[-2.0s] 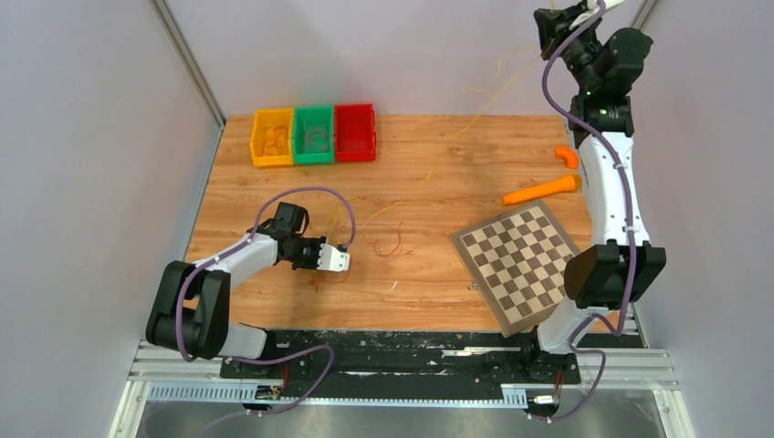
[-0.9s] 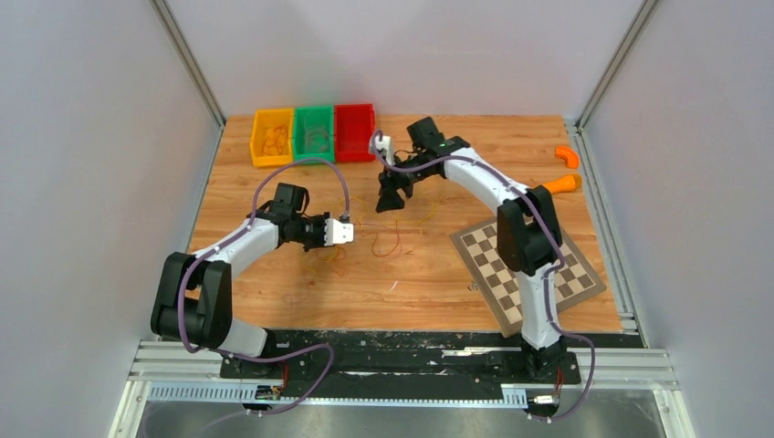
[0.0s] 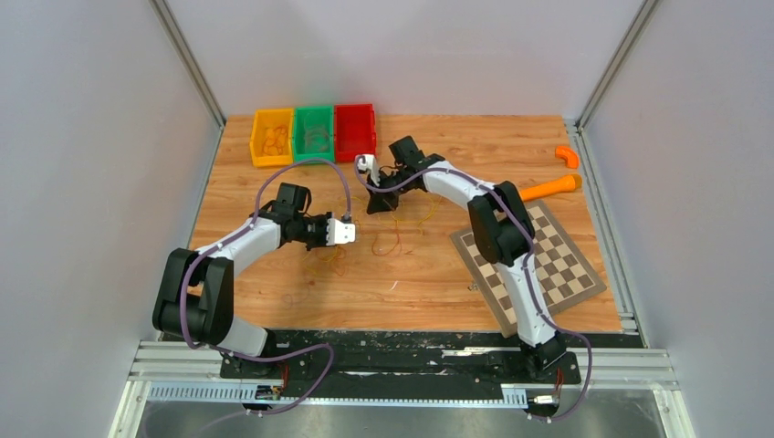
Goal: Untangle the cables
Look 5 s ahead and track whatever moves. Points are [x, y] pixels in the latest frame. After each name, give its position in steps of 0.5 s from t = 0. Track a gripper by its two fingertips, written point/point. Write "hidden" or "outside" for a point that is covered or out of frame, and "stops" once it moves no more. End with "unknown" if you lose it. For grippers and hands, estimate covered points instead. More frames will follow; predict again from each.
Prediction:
short yellow cable: [423, 214] [428, 208] [433, 203] [435, 200] [436, 199] [437, 198] [434, 202] [425, 210] [413, 218] [390, 206] [372, 160]
robot's left gripper: [339, 239]/[339, 239] [338, 242]/[338, 242] [337, 243]/[337, 243] [337, 226]/[338, 249] [377, 164]/[397, 172] [401, 194]/[424, 192] [421, 193]/[439, 191] [425, 200]/[441, 201] [421, 207]/[423, 208] [400, 207]/[400, 207] [396, 147]/[396, 147]
robot's right gripper: [370, 211]/[370, 210] [422, 164]/[430, 158] [422, 185]/[449, 175] [426, 206]/[452, 199] [442, 172]/[466, 174] [446, 186]/[457, 190] [434, 195]/[436, 197] [425, 197]/[426, 199] [419, 197]/[420, 200] [430, 160]/[440, 175] [423, 146]/[436, 150]

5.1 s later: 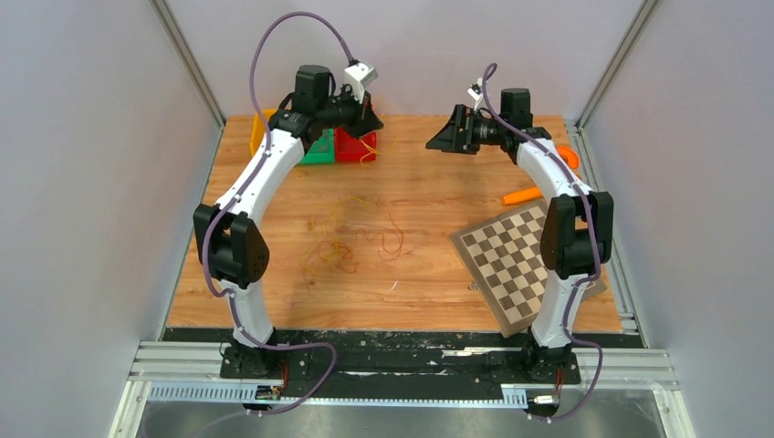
short yellow cable: [368, 148] [358, 133] stops
robot's left gripper: [384, 126]/[384, 126] [360, 110]/[360, 110] [355, 109]/[355, 109] [348, 116]/[363, 126] [330, 93]/[349, 100] [324, 114]/[336, 114] [331, 102]/[339, 102] [341, 106]/[341, 106] [343, 116]/[356, 115] [327, 95]/[343, 95] [337, 107]/[342, 107]
robot's right gripper: [428, 145]/[442, 148] [443, 147]/[459, 152] [444, 149]/[460, 155] [445, 149]/[461, 155] [445, 152]/[461, 158] [445, 158]/[460, 164] [445, 159]/[460, 166] stops

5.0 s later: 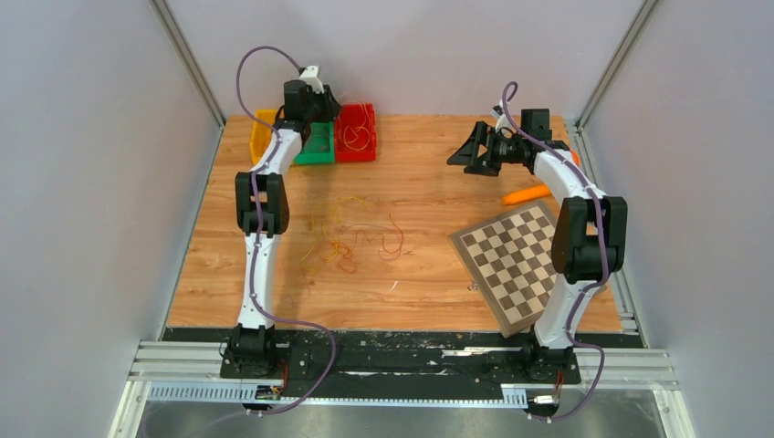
long yellow cable: [336, 230] [336, 230] [336, 230] [336, 230] [336, 230] [336, 230] [336, 224] [341, 168] [347, 126] [351, 127] [346, 106]
thin orange cable: [366, 246] [366, 246] [366, 246] [366, 246] [366, 246] [366, 246] [366, 245] [361, 217] [352, 200] [347, 226] [352, 230]
thin red cable: [389, 236] [389, 236] [389, 236] [389, 236] [389, 236] [389, 236] [389, 236] [376, 224] [360, 217] [352, 229] [367, 231]
robot's left gripper: [336, 108]/[342, 107] [357, 127]/[357, 127] [362, 144]/[368, 143] [342, 107]/[369, 107] [320, 197]/[344, 204] [327, 210]/[351, 217] [342, 198]/[342, 198] [323, 106]/[323, 106] [339, 78]/[339, 78] [357, 84]/[357, 84] [347, 44]/[347, 44]
robot's right gripper: [448, 161]/[464, 170] [448, 161]/[464, 170] [448, 161]/[464, 170] [448, 162]/[464, 169] [450, 178]/[466, 181] [449, 183]/[467, 184] [450, 182]/[468, 183] [445, 171]/[462, 167] [409, 168]/[425, 153] [344, 165]/[354, 136] [364, 208]/[367, 203]

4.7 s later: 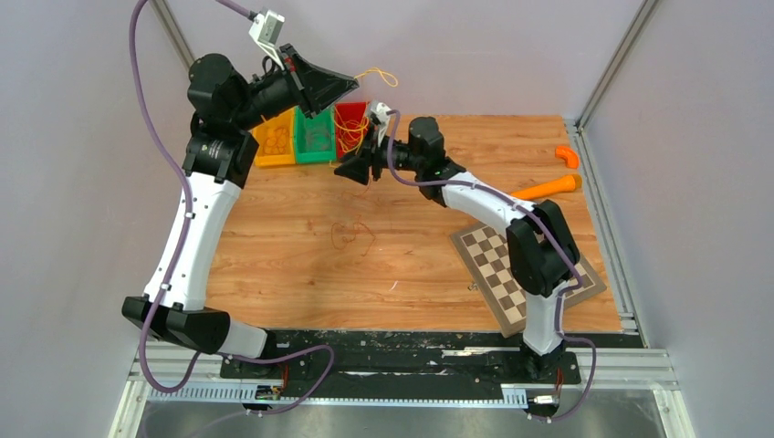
long yellow cable: [352, 119] [342, 97] [350, 102] [355, 108] [353, 108] [352, 107] [354, 120] [356, 128] [357, 132] stops
thin red cable: [354, 232] [376, 230] [386, 232] [394, 233] stops
robot's left gripper: [357, 80]/[357, 80] [339, 20]/[339, 20] [348, 31]/[348, 31] [357, 50]/[357, 50] [352, 40]/[352, 40] [348, 41]/[348, 41] [349, 102]/[349, 102] [350, 110]/[350, 110] [343, 119]/[360, 118] [331, 82]/[358, 89] [350, 138]/[362, 139]
robot's right gripper: [335, 170]/[340, 159] [383, 231]/[386, 227] [395, 202]/[410, 190] [424, 182]/[443, 173] [434, 180]/[454, 172] stops

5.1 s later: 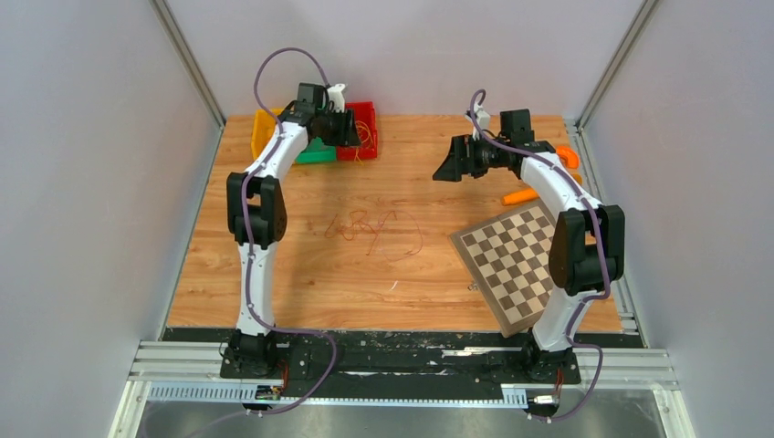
robot's left gripper: [351, 144]/[362, 144] [350, 153]/[362, 153] [354, 142]/[363, 143] [360, 144]/[360, 144] [361, 117]/[361, 117] [349, 124]/[367, 127] [328, 127]/[349, 143] [325, 219]/[347, 222] [341, 225]/[357, 229] [345, 224]/[359, 228] [334, 224]/[334, 224]
robot's right gripper: [434, 177]/[452, 172] [434, 179]/[453, 174] [434, 181]/[453, 177] [434, 181]/[453, 176] [434, 181]/[453, 176] [434, 182]/[453, 178] [426, 192]/[444, 182] [406, 232]/[422, 218] [412, 244]/[429, 231] [417, 241]/[432, 230] [423, 239]/[433, 230]

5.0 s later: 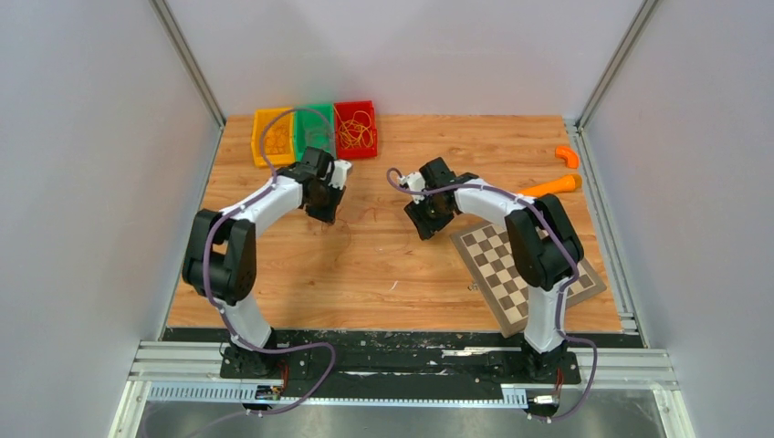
thin orange cable: [342, 225] [345, 220] [320, 149] [297, 123] [274, 129] [274, 133] [274, 131] [274, 138] stops
thin red cable: [391, 230] [387, 225] [381, 217] stops
robot's left gripper: [333, 222]/[333, 222] [335, 207]/[335, 207] [331, 128]/[331, 128] [273, 90]/[273, 90] [258, 105]/[258, 105] [261, 100]/[261, 100] [255, 96]/[255, 96] [265, 126]/[277, 129] [271, 115]/[297, 123] [344, 208]/[363, 217] [349, 212]/[370, 221]
robot's right gripper: [423, 239]/[434, 230] [408, 239]/[426, 226] [394, 225]/[408, 208] [398, 232]/[412, 217] [409, 223]/[425, 208] [414, 223]/[431, 209] [415, 222]/[431, 209] [419, 221]/[436, 209] [419, 221]/[436, 208] [429, 226]/[446, 215] [432, 232]/[449, 221]

